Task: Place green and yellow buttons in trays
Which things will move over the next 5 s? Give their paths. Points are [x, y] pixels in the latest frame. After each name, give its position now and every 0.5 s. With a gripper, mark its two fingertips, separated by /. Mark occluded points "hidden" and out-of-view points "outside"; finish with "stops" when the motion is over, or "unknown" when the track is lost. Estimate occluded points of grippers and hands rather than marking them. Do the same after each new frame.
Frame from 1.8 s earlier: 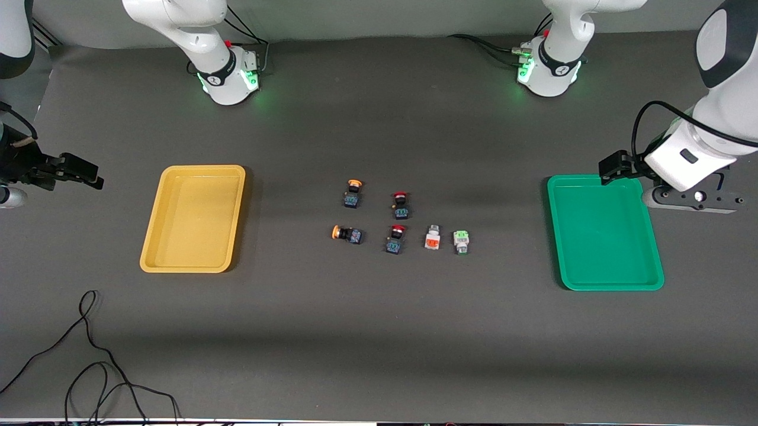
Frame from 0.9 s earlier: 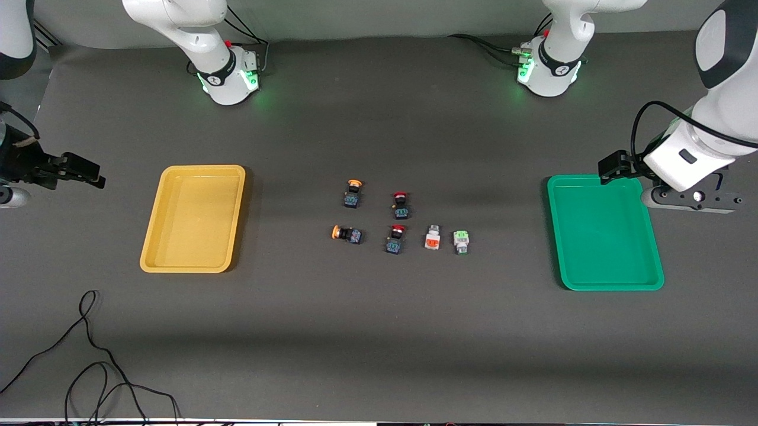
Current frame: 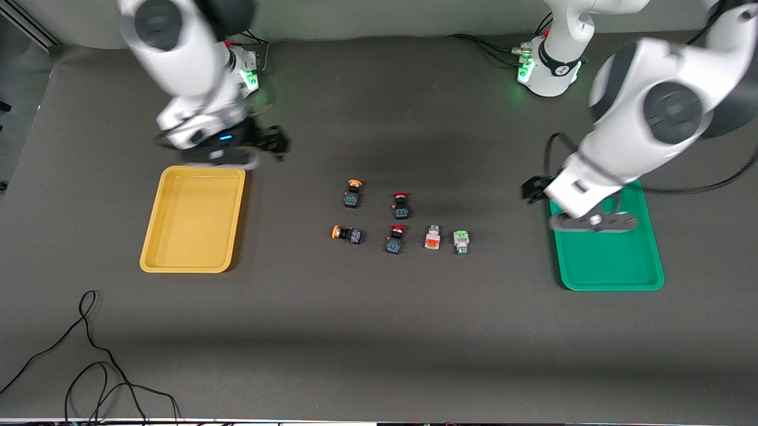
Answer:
yellow-capped black button: [352, 193] [352, 193] [352, 193] hidden hidden hidden hidden [241, 207] [170, 218] [177, 222] [183, 225]
white and green button: [461, 241] [461, 241] hidden hidden hidden hidden hidden [669, 223] [650, 232] [626, 231] [621, 231]
robot's left gripper: [530, 201]/[573, 201] [465, 235]/[500, 234] [452, 236]/[483, 234] [449, 238]/[479, 237] [451, 240]/[465, 240] [469, 227]/[484, 226] [560, 193]/[580, 192] [667, 215]/[686, 216] [637, 227]/[653, 229] [613, 228]/[628, 230] [607, 228]/[634, 231]
robot's right gripper: [239, 157]/[279, 158] [312, 137]/[349, 139] [325, 169]/[359, 172] [332, 200]/[362, 204] [336, 203]/[361, 206] [345, 204]/[357, 205] [324, 196]/[338, 197] [229, 225]/[245, 224] [145, 232]/[160, 229] [175, 231]/[187, 228] [165, 240]/[190, 233]

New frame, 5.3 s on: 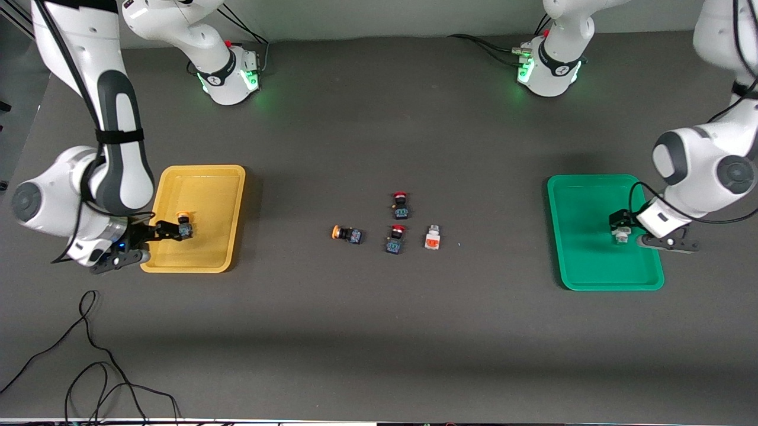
robot's left gripper: [614, 228]/[647, 232] [662, 181]/[708, 187] [581, 180]/[624, 180] [478, 220]/[515, 217] [432, 234]/[465, 231] [415, 238]/[446, 235] [417, 242]/[446, 239] [421, 241]/[435, 239] [441, 233]/[456, 231] [506, 210]/[524, 206] [599, 218]/[618, 218]
robot's right gripper: [149, 247]/[179, 238] [166, 254]/[202, 242] [247, 249]/[280, 231] [312, 241]/[338, 218] [327, 244]/[349, 219] [338, 249]/[356, 226] [341, 248]/[354, 233] [343, 240]/[352, 230] [335, 219]/[345, 207] [252, 235]/[266, 225] [175, 231]/[191, 226]

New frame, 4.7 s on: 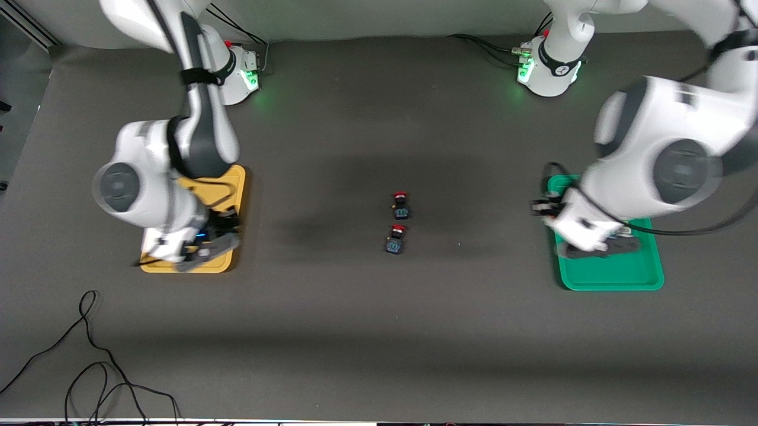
robot's left gripper: [543, 212]/[562, 209] [604, 225]/[623, 225] [586, 227]/[602, 228] [575, 226]/[589, 227] [569, 228]/[597, 230] [596, 203]/[634, 205] [642, 166]/[693, 169] [633, 169]/[684, 174] [622, 166]/[674, 172] stops
robot's right gripper: [219, 238]/[234, 230] [173, 231]/[189, 228] [205, 225]/[218, 223] [199, 227]/[226, 224] [168, 225]/[200, 219] [138, 213]/[175, 204] [112, 203]/[153, 193] [109, 194]/[150, 185] [83, 180]/[125, 171] [61, 168]/[104, 162] [61, 167]/[105, 163]

